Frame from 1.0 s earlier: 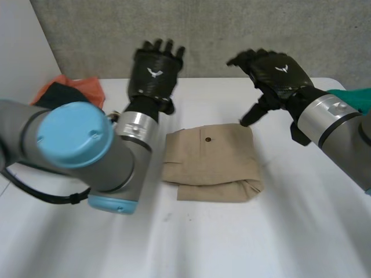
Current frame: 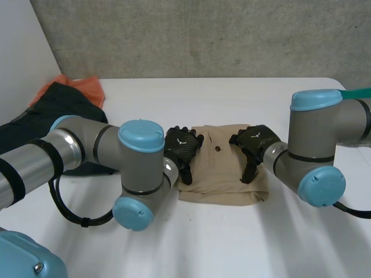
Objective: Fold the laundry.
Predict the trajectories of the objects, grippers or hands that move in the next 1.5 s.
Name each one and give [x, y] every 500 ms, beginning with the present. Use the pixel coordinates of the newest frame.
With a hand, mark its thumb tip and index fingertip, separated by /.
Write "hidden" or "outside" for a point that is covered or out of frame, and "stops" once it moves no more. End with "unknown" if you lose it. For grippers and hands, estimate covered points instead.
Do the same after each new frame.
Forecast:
folded tan shorts: [216, 164] [216, 164] [214, 163] [215, 149]
left black robot hand: [188, 182]/[201, 137] [190, 139]/[219, 82] [206, 155]/[247, 96] [205, 153]/[245, 93]
right black robot hand: [245, 181]/[231, 141] [252, 179]/[237, 126] [232, 193]/[215, 145] [234, 162]/[219, 126]

